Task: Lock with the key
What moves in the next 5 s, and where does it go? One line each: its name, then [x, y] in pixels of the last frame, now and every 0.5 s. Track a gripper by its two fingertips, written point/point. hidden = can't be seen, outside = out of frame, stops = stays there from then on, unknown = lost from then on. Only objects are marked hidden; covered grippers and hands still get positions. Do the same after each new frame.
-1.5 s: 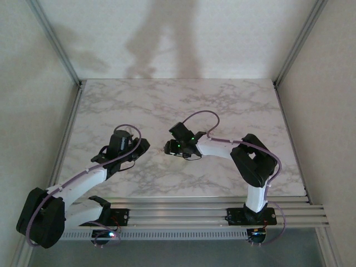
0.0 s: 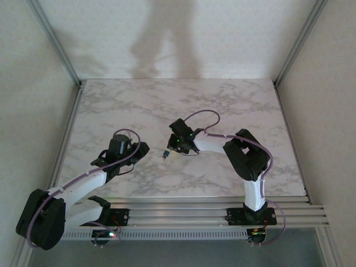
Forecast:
blue padlock: [166, 154] [165, 150] [163, 146] [163, 145] [163, 147] [163, 148] [162, 148] [161, 149] [157, 150] [155, 150] [154, 150]
small silver keys on ring: [164, 157] [163, 155] [161, 152] [162, 152] [161, 155] [162, 156] [161, 156] [160, 157] [156, 156] [154, 159] [153, 159]
robot's left gripper: [144, 150]/[147, 147] [145, 154]/[151, 149] [144, 151]/[148, 145] [153, 146]/[155, 141] [157, 149]/[161, 146] [160, 150]/[163, 147] [161, 149]/[162, 148] [161, 148]/[161, 148] [158, 148]/[158, 148] [155, 148]/[155, 148] [153, 148]/[153, 148]
robot's right gripper: [172, 147]/[172, 147] [168, 147]/[168, 147] [165, 137]/[165, 137] [165, 136]/[165, 136] [164, 138]/[164, 138] [162, 139]/[162, 139] [161, 140]/[161, 140] [160, 140]/[160, 140] [156, 140]/[156, 140] [152, 140]/[152, 140] [151, 140]/[151, 140]

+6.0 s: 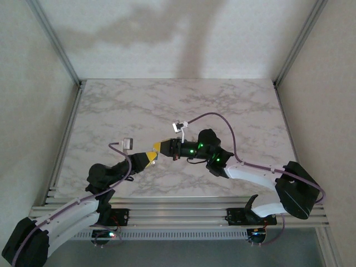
blue padlock: [155, 156] [155, 157] [160, 160] [163, 153] [166, 147] [167, 144] [167, 144] [166, 144] [169, 141] [175, 135] [177, 133]
small silver keys on ring: [154, 162] [153, 164] [157, 168] [160, 161] [162, 154] [163, 151] [163, 152] [163, 153] [163, 153] [161, 153] [159, 154]
robot's left gripper: [155, 153]/[155, 153] [155, 154]/[155, 154] [154, 147]/[153, 148] [151, 146]/[151, 146] [153, 149]/[154, 147] [159, 150]/[159, 148] [161, 150]/[162, 148] [162, 149]/[163, 148] [162, 148]/[162, 148] [159, 150]/[159, 150] [156, 151]/[156, 151]
robot's right gripper: [154, 147]/[154, 147] [154, 149]/[154, 149] [160, 151]/[160, 151] [169, 146]/[170, 146] [169, 139]/[169, 139] [170, 136]/[170, 137] [169, 137]/[169, 137] [168, 137]/[168, 137] [168, 136]/[168, 136] [176, 130]/[176, 130] [181, 126]/[181, 126]

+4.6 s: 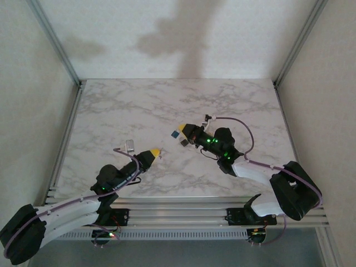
blue padlock: [176, 133] [177, 133] [178, 136] [170, 151] [164, 153] [159, 151] [158, 151] [159, 150] stops
small silver keys on ring: [161, 154] [159, 155] [157, 152] [150, 149] [148, 148] [148, 148] [148, 149] [148, 149] [149, 149] [149, 152] hidden
robot's left gripper: [158, 150]/[158, 150] [156, 151]/[156, 151] [154, 148]/[154, 148] [146, 145]/[146, 145] [146, 146]/[146, 146] [145, 147]/[145, 147] [145, 146]/[145, 146] [145, 146]/[145, 146] [146, 147]/[146, 147] [146, 154]/[146, 154] [150, 158]/[150, 158]
robot's right gripper: [179, 127]/[179, 127] [181, 126]/[181, 126] [180, 128]/[180, 128] [171, 145]/[171, 145] [162, 147]/[162, 147] [157, 145]/[157, 145] [158, 143]/[158, 143] [159, 144]/[160, 144] [160, 143]/[164, 143] [159, 129]/[172, 129] [171, 133]/[187, 130]

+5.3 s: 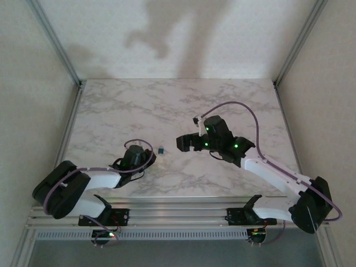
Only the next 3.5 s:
robot's left gripper: [154, 154]/[154, 154] [156, 149]/[156, 149] [154, 149]/[155, 149] [147, 148]/[161, 140] [132, 126]/[149, 116] [100, 135]/[119, 125] [83, 143]/[101, 132] [91, 133]/[110, 127]
robot's right gripper: [178, 141]/[195, 137] [191, 149]/[208, 145] [195, 150]/[213, 146] [205, 146]/[225, 144] [224, 133]/[246, 131] [229, 136]/[249, 136] [232, 131]/[251, 131] [234, 129]/[253, 131]

